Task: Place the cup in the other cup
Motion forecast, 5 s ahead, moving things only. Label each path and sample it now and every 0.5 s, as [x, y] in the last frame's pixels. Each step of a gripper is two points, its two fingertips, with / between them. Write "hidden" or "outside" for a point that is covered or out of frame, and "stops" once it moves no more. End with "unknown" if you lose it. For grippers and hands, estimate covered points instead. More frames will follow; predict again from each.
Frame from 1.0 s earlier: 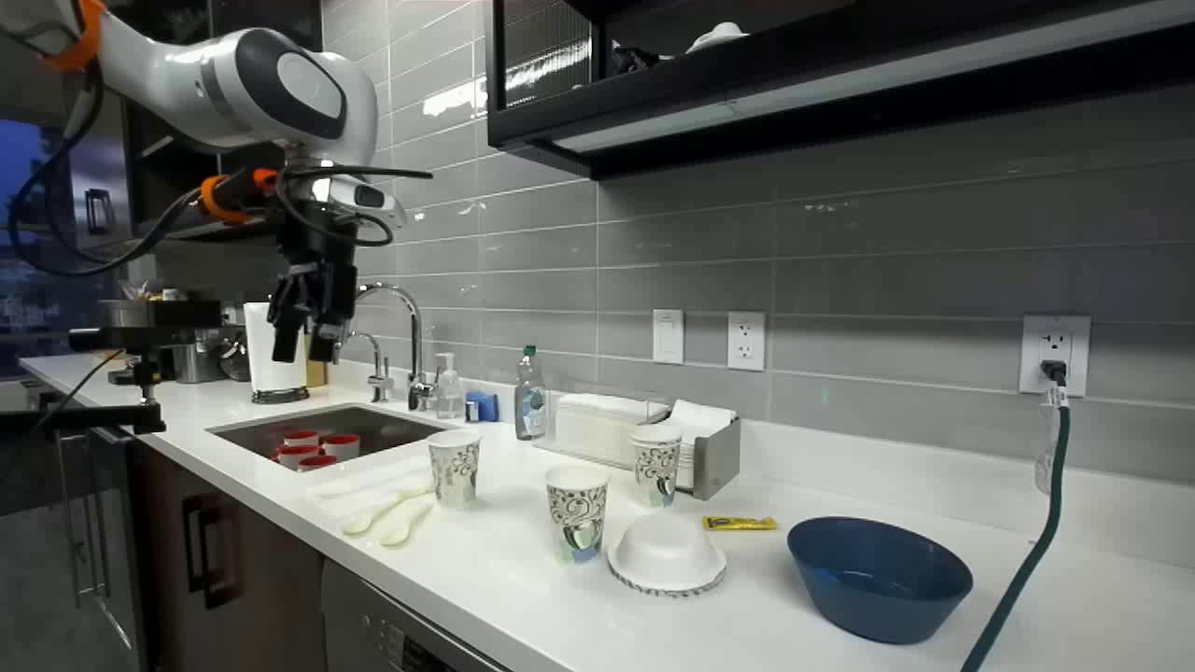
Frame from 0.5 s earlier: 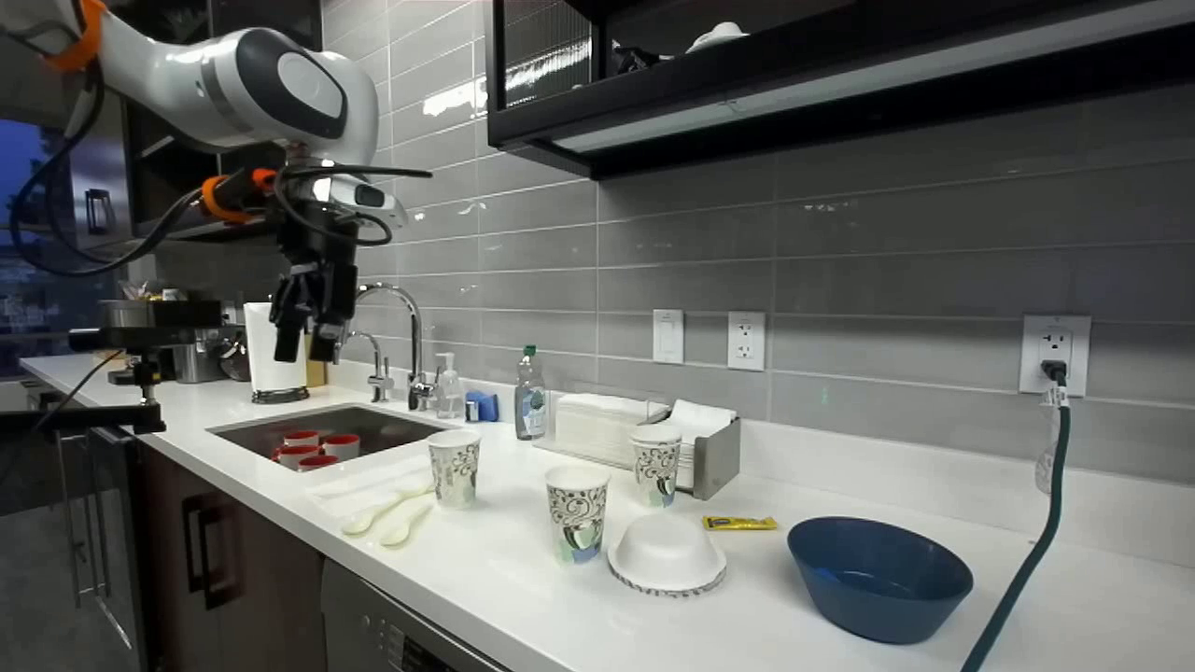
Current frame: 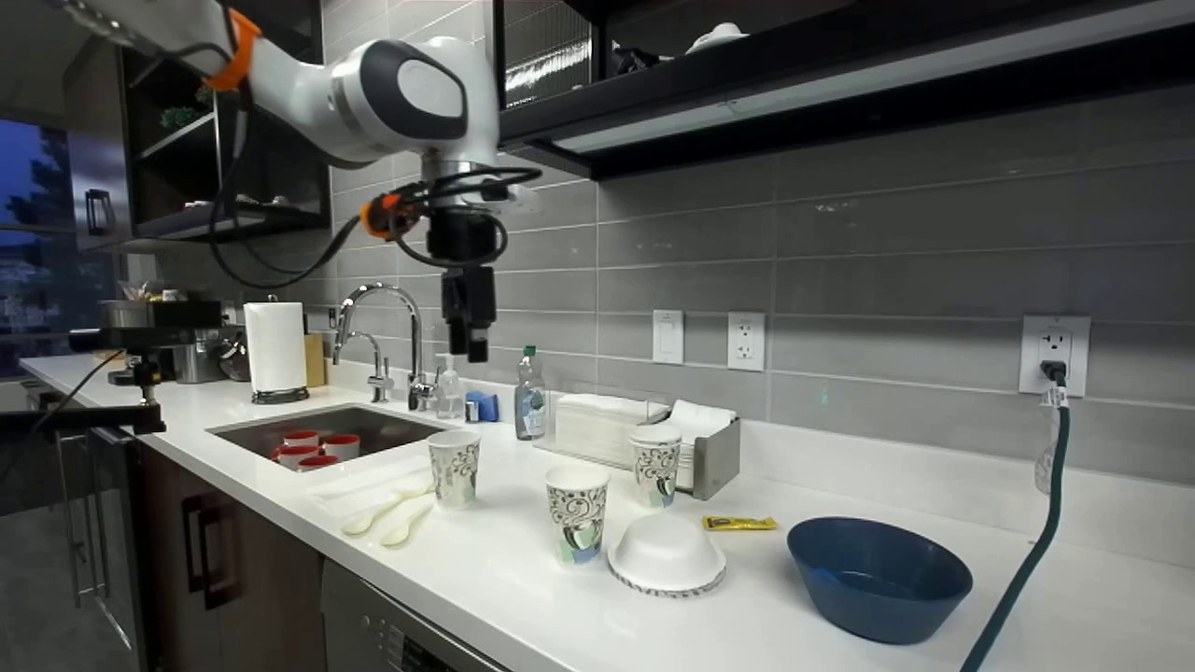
patterned paper cup: [655, 465] [655, 465] [655, 465] [655, 465] [655, 465] [655, 465] [655, 465] [618, 452] [580, 438] [530, 416] [536, 371]
gripper: [477, 361]/[460, 355] [569, 382]/[566, 368] [586, 391]/[589, 372] [631, 446]/[637, 418] [636, 446]/[641, 425] [643, 441]/[649, 428] [648, 444]/[649, 440] [648, 437]/[648, 437] [578, 416]/[578, 416] [536, 398]/[535, 398] [537, 327]/[537, 327]

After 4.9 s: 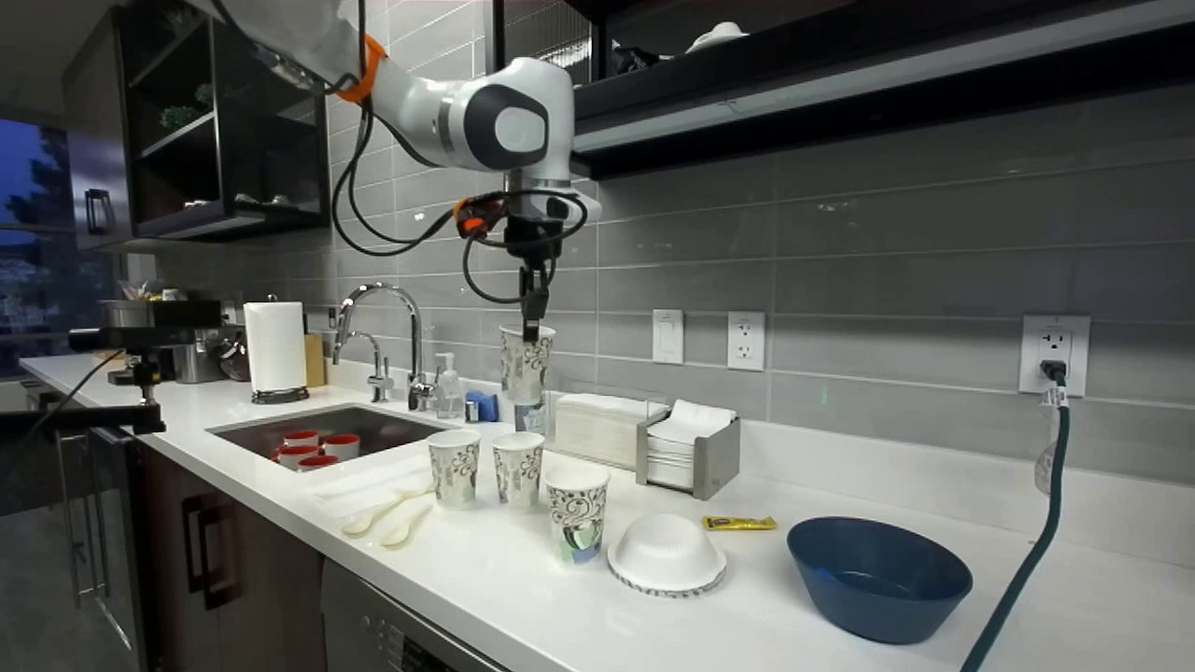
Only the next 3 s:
patterned paper cup: [525, 366] [567, 386] [586, 435] [586, 438] [587, 447] [587, 461] [583, 497]
gripper: [533, 342]/[533, 341] [565, 362]/[565, 362] [586, 416]/[586, 415] [579, 417]/[579, 417] [580, 403]/[580, 403] [589, 428]/[589, 427] [585, 438]/[590, 432]

